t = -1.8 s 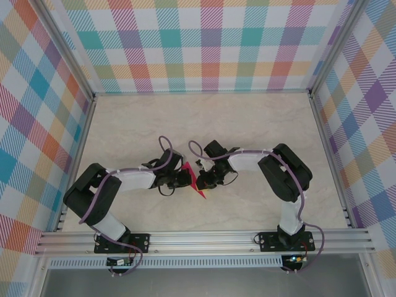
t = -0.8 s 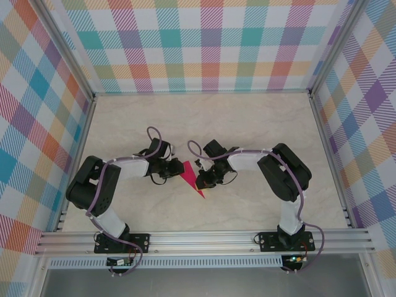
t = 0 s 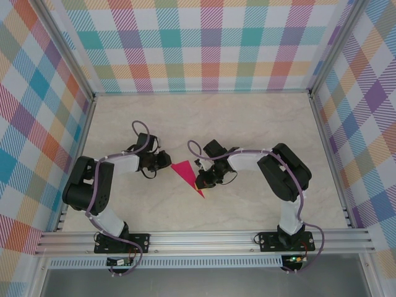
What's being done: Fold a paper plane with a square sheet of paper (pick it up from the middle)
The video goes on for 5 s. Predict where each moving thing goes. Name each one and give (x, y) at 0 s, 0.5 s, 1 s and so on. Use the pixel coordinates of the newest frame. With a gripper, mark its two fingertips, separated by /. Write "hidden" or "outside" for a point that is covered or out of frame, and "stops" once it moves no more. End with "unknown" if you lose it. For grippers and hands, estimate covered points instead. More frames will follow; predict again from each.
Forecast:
robot's left gripper: (167, 163)/(169, 162) (172, 157)/(176, 156) (182, 169)/(182, 169) (182, 169)/(182, 169) (181, 169)/(181, 169) (181, 169)/(181, 169) (177, 157)/(183, 154) (171, 161)/(185, 157) (182, 171)/(196, 169) (180, 174)/(192, 172) (178, 174)/(191, 172)
robot's right gripper: (198, 190)/(198, 190) (198, 190)/(198, 190) (199, 188)/(199, 188) (185, 174)/(186, 174) (186, 180)/(186, 180) (202, 197)/(202, 197) (200, 181)/(208, 180) (209, 164)/(226, 162) (229, 163)/(249, 166) (233, 163)/(253, 166) (233, 164)/(254, 168)

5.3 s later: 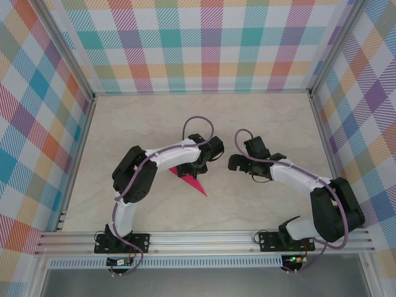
red folded paper plane: (186, 174) (186, 174) (186, 174) (197, 165) (205, 171) (203, 175) (199, 176) (199, 176) (198, 176) (201, 174) (206, 171)
robot's left gripper: (182, 173)/(194, 171) (182, 174)/(188, 173) (184, 174)/(186, 174) (188, 157)/(188, 157) (197, 168)/(197, 168) (191, 176)/(191, 176) (191, 174)/(191, 174) (190, 175)/(190, 175) (190, 175)/(190, 175) (189, 175)/(189, 175) (171, 168)/(185, 163)
robot's right gripper: (233, 164)/(253, 168) (233, 164)/(254, 168) (233, 163)/(253, 166) (232, 159)/(252, 164) (226, 159)/(241, 164) (205, 171)/(212, 173) (197, 175)/(206, 176) (195, 183)/(204, 184) (194, 185)/(202, 185) (201, 185)/(202, 185) (209, 173)/(210, 173)

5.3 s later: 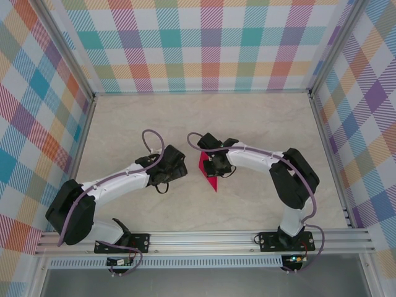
red folded paper plane: (209, 170) (210, 170) (209, 170) (199, 148) (197, 142) stops
robot's left gripper: (161, 176)/(180, 169) (159, 178)/(180, 171) (158, 179)/(179, 172) (151, 180)/(172, 172) (149, 180)/(170, 173) (148, 180)/(170, 172) (132, 159)/(155, 150) (106, 158)/(129, 150) (116, 155)/(138, 151) (125, 151)/(146, 150) (122, 146)/(144, 143)
robot's right gripper: (212, 174)/(213, 173) (211, 177)/(214, 176) (212, 177)/(214, 176) (199, 153)/(200, 153) (199, 146)/(201, 146) (199, 148)/(203, 148) (202, 116)/(219, 117) (266, 135)/(290, 141) (269, 147)/(291, 150) (264, 143)/(286, 144) (264, 142)/(285, 143)

